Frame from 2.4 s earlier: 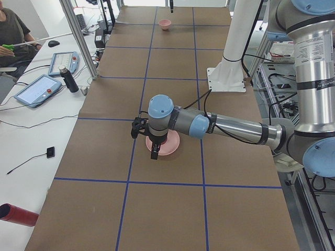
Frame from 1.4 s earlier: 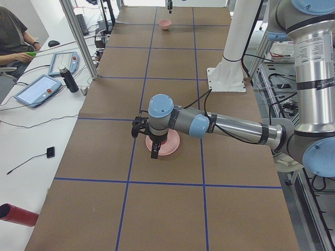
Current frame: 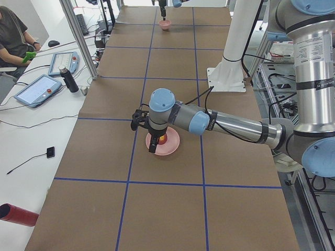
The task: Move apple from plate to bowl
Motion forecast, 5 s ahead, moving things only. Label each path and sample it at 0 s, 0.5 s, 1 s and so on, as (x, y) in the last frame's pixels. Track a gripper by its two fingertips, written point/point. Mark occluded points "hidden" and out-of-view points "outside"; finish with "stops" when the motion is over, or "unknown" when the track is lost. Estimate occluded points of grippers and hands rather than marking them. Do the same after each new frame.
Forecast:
small pink bowl: (165, 25) (165, 25) (165, 25) (165, 25) (165, 25) (165, 25) (165, 26) (162, 26) (164, 31) (165, 40) (166, 49)
robot's left gripper: (153, 150)/(157, 134) (153, 150)/(157, 134) (152, 150)/(157, 133) (152, 150)/(157, 133) (152, 150)/(157, 133) (152, 149)/(157, 132) (153, 148)/(158, 132) (153, 148)/(158, 132) (154, 147)/(159, 131) (153, 138)/(157, 122) (151, 132)/(156, 117)
robot's right gripper: (163, 20)/(162, 16) (164, 21)/(163, 17) (164, 21)/(163, 17) (164, 22)/(163, 17) (164, 22)/(163, 18) (164, 22)/(164, 21) (163, 22)/(163, 22) (160, 22)/(160, 22) (162, 22)/(162, 21) (162, 31)/(162, 31) (164, 45)/(164, 45)

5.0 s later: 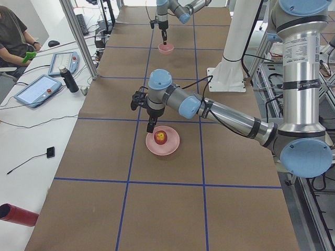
red-yellow apple: (161, 138) (161, 138) (161, 138) (161, 138) (161, 138) (161, 138) (161, 138) (161, 138) (161, 137) (159, 117) (158, 97)
small pink bowl: (166, 49) (164, 57) (161, 66) (160, 70) (159, 71) stops
robot's left gripper: (151, 132)/(156, 117) (151, 135)/(155, 121) (153, 139)/(157, 126) (156, 139)/(160, 127) (157, 139)/(162, 127) (158, 141)/(162, 129) (159, 143)/(162, 130) (159, 144)/(163, 132) (159, 144)/(163, 132) (160, 137)/(163, 127) (156, 105)/(158, 95)
robot's right gripper: (164, 44)/(164, 44) (165, 55)/(165, 55) (160, 62)/(160, 62) (157, 64)/(157, 64) (157, 66)/(157, 65) (156, 66)/(156, 65) (157, 62)/(157, 58) (159, 54)/(159, 49) (158, 50)/(159, 45) (158, 40)/(158, 36) (160, 32)/(158, 27)

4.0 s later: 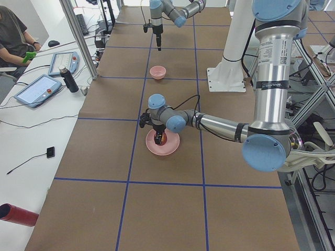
red-yellow apple: (161, 138) (159, 118) (158, 98) (157, 79) (154, 67) (157, 69) hidden hidden hidden (158, 71) (158, 71)
robot's left gripper: (159, 144)/(163, 132) (160, 138)/(163, 128) (156, 107)/(158, 97) (158, 82)/(158, 74) (156, 70)/(155, 63) (159, 71)/(158, 65) (160, 73)/(159, 67) (160, 74)/(159, 66) (160, 87)/(161, 78) (148, 117)/(153, 107) (134, 152)/(142, 139)
robot's right gripper: (158, 50)/(159, 45) (158, 41)/(158, 36) (160, 32)/(158, 27) (163, 24)/(161, 19) (165, 21)/(162, 16) (165, 21)/(162, 16) (165, 21)/(163, 16) (165, 21)/(163, 16) (165, 21)/(162, 16) (165, 18)/(163, 13) (167, 14)/(164, 10)

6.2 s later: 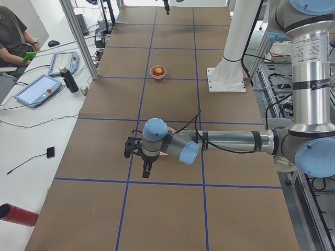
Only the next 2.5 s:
robot's left gripper: (145, 174)/(149, 157) (154, 173)/(157, 156) (158, 175)/(160, 158) (165, 180)/(167, 164) (164, 180)/(167, 164) (161, 178)/(165, 162)

